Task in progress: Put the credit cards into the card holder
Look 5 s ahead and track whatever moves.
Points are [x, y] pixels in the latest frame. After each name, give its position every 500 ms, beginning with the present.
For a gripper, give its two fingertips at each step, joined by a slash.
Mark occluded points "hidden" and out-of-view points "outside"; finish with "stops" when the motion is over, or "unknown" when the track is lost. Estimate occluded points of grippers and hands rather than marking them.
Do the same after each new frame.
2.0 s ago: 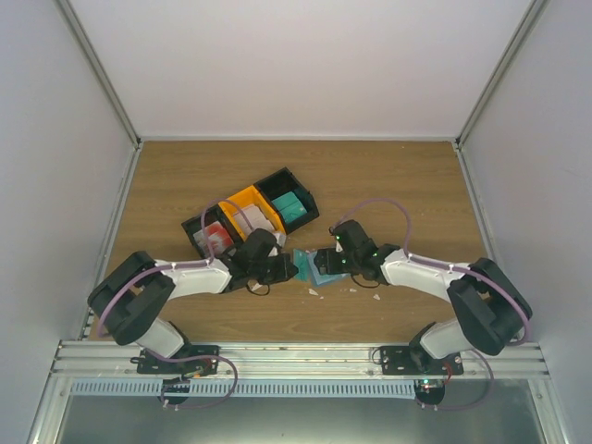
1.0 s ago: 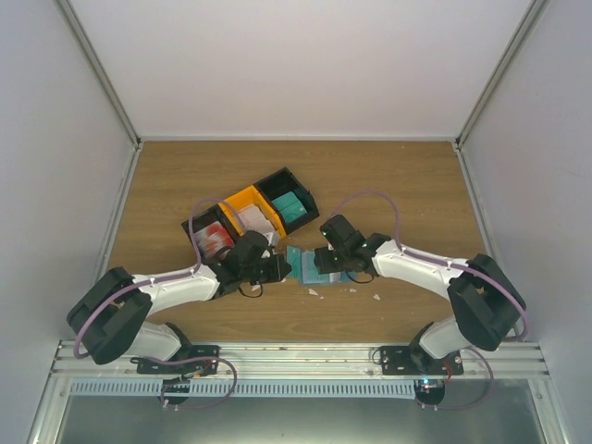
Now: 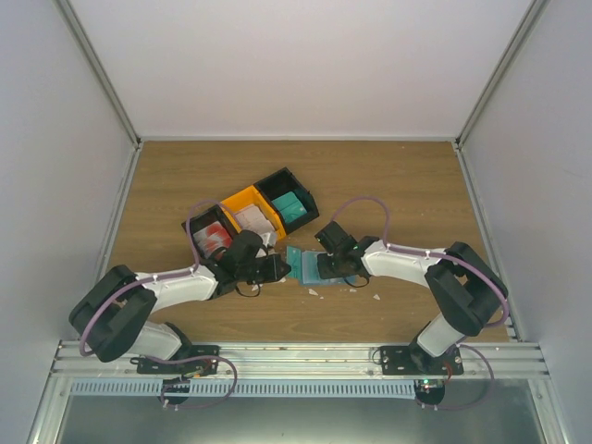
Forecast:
teal credit card: [293, 263] [296, 265] [297, 267] [299, 267] [301, 268] [312, 268] [321, 270] [318, 246] [317, 233] [314, 234] [327, 242]
robot's left gripper: [289, 268]/[289, 268] [292, 269]/[292, 269] [293, 273]/[294, 273] [295, 275]/[295, 275] [296, 275]/[296, 275] [307, 271]/[308, 271] [316, 276]/[316, 276] [311, 253]/[312, 253] [310, 241]/[311, 241] [305, 241]/[305, 241] [286, 249]/[298, 246]
robot's right gripper: [326, 269]/[328, 268] [326, 269]/[327, 268] [326, 269]/[327, 268] [326, 269]/[327, 268] [325, 268]/[328, 268] [330, 266]/[339, 266] [344, 254]/[357, 256] [325, 247]/[341, 249] [317, 234]/[319, 233] [319, 237]/[320, 237] [331, 241]/[331, 241]

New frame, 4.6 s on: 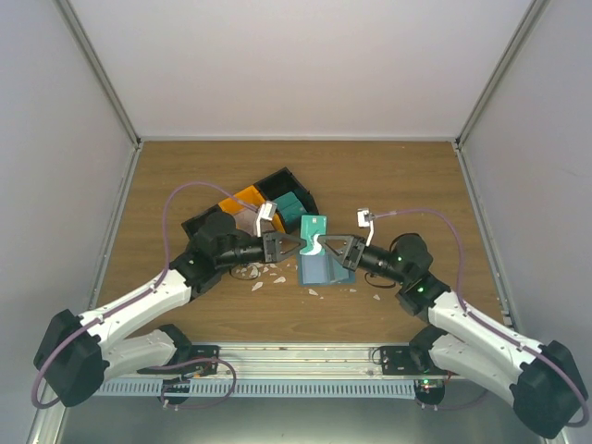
teal credit card: [313, 235] [332, 245] [333, 262] [330, 264] [328, 267] [327, 269] [325, 272] [327, 273] [325, 274] [322, 275] [320, 276]
robot's left gripper: [303, 242]/[304, 242] [287, 256]/[296, 254] [292, 261]/[299, 260] [297, 268]/[300, 267] [300, 269]/[300, 269] [301, 268]/[301, 268] [305, 274]/[305, 274] [306, 276]/[307, 276] [307, 278]/[307, 278] [299, 276]/[308, 276] [274, 223]/[296, 225]
robot's right gripper: [319, 238]/[319, 238] [336, 247]/[336, 247] [336, 262]/[337, 262] [334, 264]/[334, 264] [331, 265]/[332, 265] [331, 270]/[332, 270] [327, 272]/[330, 274] [325, 267]/[339, 270] [319, 273]/[330, 274] [324, 259]/[343, 260] [325, 246]/[345, 247]

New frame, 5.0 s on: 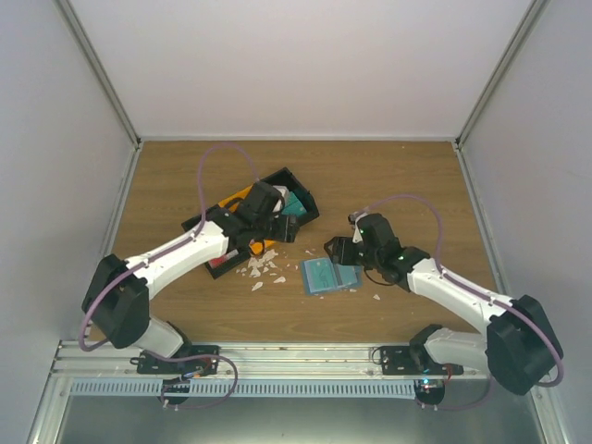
pale pink credit card: hidden hidden [256, 227] [258, 228] [263, 231] [265, 232] [265, 232] [265, 232] [265, 232] [268, 234] [271, 223]
black and orange three-bin tray: [251, 222] [251, 222] [251, 222] [253, 223] [257, 226] [260, 228] stops
robot's left gripper: [275, 225]/[298, 227] [257, 220]/[270, 222] [255, 220]/[267, 223] [257, 226]/[271, 229] [264, 228]/[273, 230] [272, 229]/[280, 231] [279, 236]/[287, 238] [274, 229]/[288, 234] [276, 240]/[286, 244] [280, 236]/[282, 237] [277, 218]/[278, 218]
robot's right gripper: [325, 246]/[345, 247] [320, 248]/[339, 248] [318, 248]/[336, 248] [308, 243]/[326, 242] [295, 237]/[314, 235] [296, 239]/[314, 236] [296, 238]/[314, 235] [297, 231]/[315, 228] [302, 242]/[320, 240] [301, 240]/[319, 237] [293, 230]/[310, 228]

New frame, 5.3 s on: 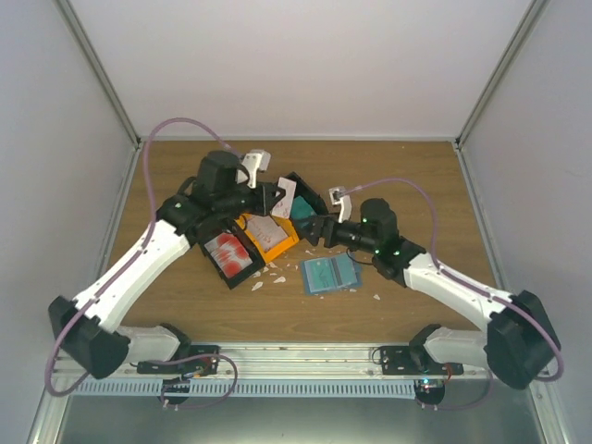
teal credit card: [320, 276] [320, 276] [320, 276] [320, 276] [320, 276] [318, 275] [314, 273] [310, 271] [309, 270] stops
blue card holder: [330, 275] [330, 275] [330, 275] [330, 275] [330, 275] [329, 274] [325, 272] [321, 271] [320, 270] stops
pale pink credit card: [284, 198] [301, 200] [303, 200] [303, 224] [308, 253] [314, 266] [316, 268] [317, 269] [318, 269] stops
robot's left gripper: [284, 193]/[284, 193] [299, 195]/[300, 195] [291, 202]/[292, 203] [291, 214]/[292, 214] [302, 263]/[302, 263] [311, 269]/[311, 269] [312, 271]/[313, 270] [311, 272]/[311, 272] [313, 272]/[313, 272] [313, 272]/[314, 272] [317, 276]/[322, 275]
robot's right gripper: [294, 223]/[309, 219] [299, 216]/[301, 213] [302, 213]/[302, 213] [309, 221]/[320, 218] [344, 268]/[365, 269] [350, 277]/[365, 278] [344, 277]/[353, 279] [342, 278]/[350, 280] [341, 278]/[349, 279] [341, 277]/[347, 278] [339, 276]/[344, 277]

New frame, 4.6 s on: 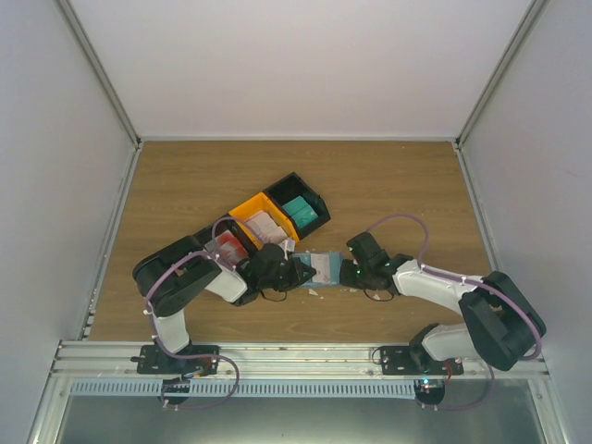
black and orange three-bin tray: [263, 229] [263, 229] [263, 229] [263, 229] [263, 229] [263, 229] [263, 229] [265, 228] [271, 223] stops
robot's left gripper: [314, 273]/[315, 272] [316, 276]/[322, 274] [307, 274]/[318, 273] [312, 265]/[320, 265] [316, 266]/[324, 266] [295, 242]/[313, 245] [230, 243]/[242, 242] [237, 249]/[249, 249] [247, 241]/[263, 241] [239, 242]/[256, 243] [245, 246]/[258, 248]
robot's right gripper: [341, 277]/[346, 278] [339, 276]/[344, 277] [339, 276]/[345, 277] [339, 277]/[345, 277] [340, 278]/[347, 279] [339, 260]/[352, 262] [326, 254]/[339, 255] [324, 255]/[336, 255] [317, 253]/[329, 254] [274, 256]/[288, 257] [263, 258]/[275, 259]

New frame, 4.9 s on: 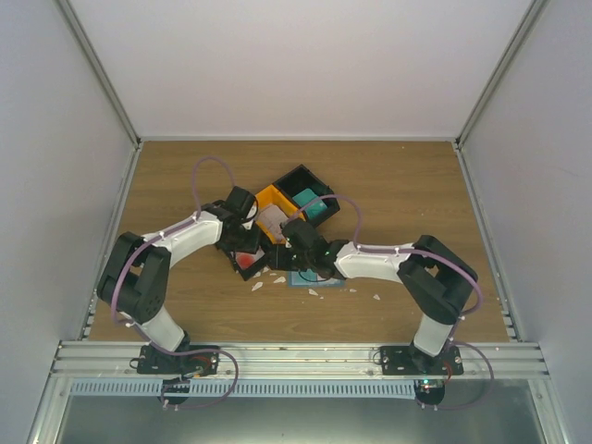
robot's left gripper: [245, 246]/[258, 247] [245, 248]/[259, 250] [246, 249]/[258, 251] [251, 249]/[260, 250] [254, 254]/[262, 256] [254, 260]/[266, 262] [250, 258]/[267, 261] [253, 260]/[265, 263] [252, 262]/[263, 265] [253, 263]/[261, 265] [254, 260]/[258, 261]
robot's right gripper: [264, 258]/[275, 259] [264, 258]/[274, 259] [264, 259]/[274, 260] [264, 261]/[273, 261] [264, 260]/[273, 261] [272, 253]/[282, 254] [281, 253]/[293, 254] stops

